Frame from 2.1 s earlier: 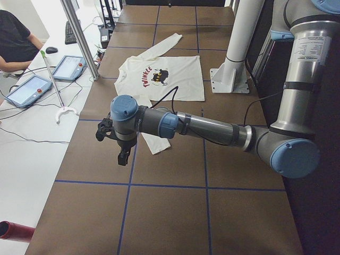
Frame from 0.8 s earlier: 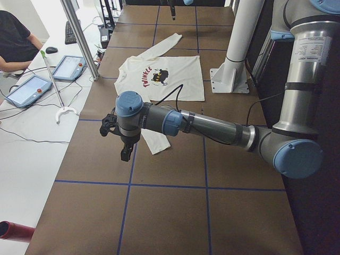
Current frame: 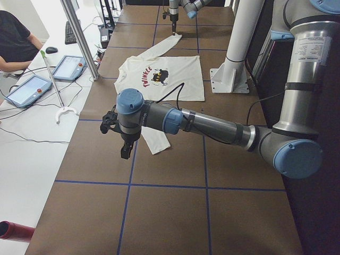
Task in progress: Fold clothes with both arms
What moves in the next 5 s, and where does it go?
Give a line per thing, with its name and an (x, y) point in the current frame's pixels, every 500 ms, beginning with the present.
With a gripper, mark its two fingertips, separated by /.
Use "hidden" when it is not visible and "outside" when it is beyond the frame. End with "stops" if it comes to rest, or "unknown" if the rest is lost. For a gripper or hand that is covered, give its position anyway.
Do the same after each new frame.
robot's left gripper: (128, 156)/(135, 139) (128, 156)/(135, 138) (128, 155)/(135, 138) (128, 155)/(135, 138) (129, 155)/(136, 138) (129, 156)/(136, 138) (129, 151)/(137, 134) (130, 147)/(138, 130) (132, 145)/(140, 128) (134, 144)/(142, 127) (145, 142)/(150, 127)
robot's right gripper: (174, 36)/(175, 33) (175, 35)/(175, 35) (175, 35)/(175, 35) (175, 36)/(176, 33) (175, 36)/(176, 33) (175, 35)/(175, 35) (170, 31)/(170, 31) (163, 45)/(163, 45) (156, 84)/(156, 84) (154, 93)/(156, 90) (147, 65)/(152, 63)

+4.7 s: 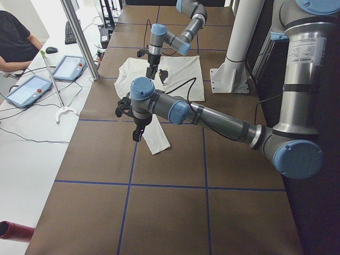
robot's left gripper: (139, 140)/(147, 124) (148, 151)/(153, 136) (152, 155)/(155, 143) (153, 155)/(155, 146) (153, 155)/(155, 148) (153, 154)/(154, 150) (153, 146)/(153, 146) (148, 105)/(148, 105) (154, 58)/(154, 58) (159, 49)/(159, 47) (153, 57)/(153, 49)
robot's right gripper: (149, 84)/(153, 81) (148, 46)/(153, 45) (152, 33)/(157, 32) (152, 32)/(158, 31) (153, 32)/(158, 31) (153, 32)/(158, 31) (154, 31)/(159, 30) (153, 24)/(158, 24) (156, 17)/(160, 16) (158, 12)/(161, 11) (160, 21)/(163, 19)

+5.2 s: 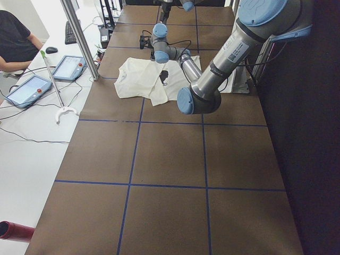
robot's left gripper: (152, 60)/(152, 51) (152, 72)/(154, 64) (153, 78)/(155, 70) (153, 78)/(154, 70) (153, 78)/(154, 70) (154, 77)/(155, 69) (177, 92)/(175, 85) (196, 103)/(193, 98) (203, 104)/(200, 99) (203, 101)/(202, 99) (204, 95)/(204, 95)
robot's right gripper: (162, 28)/(165, 26) (180, 52)/(185, 49) (193, 59)/(196, 55) (197, 60)/(200, 56) (198, 59)/(199, 58) (199, 58)/(199, 58) (200, 57)/(200, 57) stops

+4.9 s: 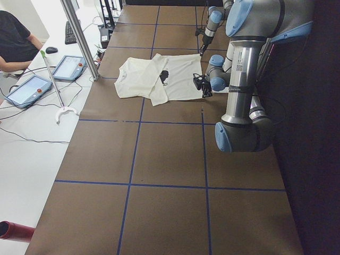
cream long-sleeve shirt: (159, 78) (160, 79) (160, 80) (157, 81) (153, 81) (148, 82) (148, 82) (148, 82) (149, 81) (152, 80) (158, 77)
robot's left gripper: (203, 97)/(203, 97) (210, 88)/(210, 88) (193, 75)/(192, 75) (149, 83)/(149, 83) (131, 95)/(131, 95) (130, 98)/(130, 97) (132, 98)/(132, 95) (132, 97)/(132, 95) (132, 98)/(131, 95) (132, 100)/(131, 98) (134, 96)/(133, 93)
robot's right gripper: (201, 57)/(201, 57) (204, 53)/(204, 53) (187, 47)/(187, 47) (156, 47)/(156, 47) (141, 54)/(141, 54) (137, 58)/(140, 55) (157, 56)/(161, 53) (167, 60)/(171, 57) (168, 61)/(169, 60) (169, 59)/(169, 59) (195, 50)/(195, 50)

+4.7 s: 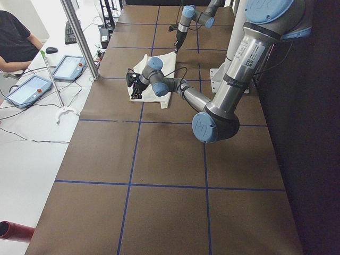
cream long-sleeve shirt: (154, 79) (163, 75) (172, 72) (177, 70) (177, 70) (177, 70) (172, 72) (167, 75) (161, 77) stops
robot's left gripper: (132, 99)/(132, 96) (138, 93)/(138, 90) (166, 88)/(164, 84) (182, 90)/(180, 86) (179, 90)/(177, 86) (177, 93)/(175, 89) (176, 91)/(176, 91) (163, 90)/(163, 90) (135, 83)/(135, 83) (136, 80)/(135, 76) (144, 80)/(143, 75)
robot's right gripper: (177, 54)/(177, 54) (209, 52)/(209, 52) (194, 50)/(198, 47) (183, 48)/(188, 45) (182, 47)/(187, 44) (182, 47)/(187, 44) (182, 47)/(187, 44) (182, 47)/(187, 44) (181, 47)/(186, 44) (179, 52)/(184, 49) (181, 64)/(183, 58)

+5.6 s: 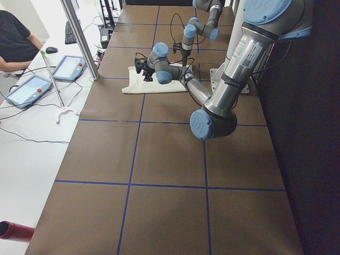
robot's left gripper: (145, 81)/(144, 76) (145, 81)/(144, 76) (144, 80)/(143, 76) (144, 80)/(143, 75) (144, 80)/(143, 76) (144, 81)/(143, 76) (144, 80)/(144, 75) (144, 76)/(143, 71) stops
robot's right gripper: (183, 70)/(183, 62) (184, 68)/(184, 60) (186, 58)/(185, 50) (184, 60)/(183, 52) (181, 67)/(179, 59) (182, 66)/(180, 58) (182, 59)/(180, 51) (182, 66)/(184, 59) (183, 68)/(188, 63) (183, 68)/(189, 65) (184, 69)/(189, 66)

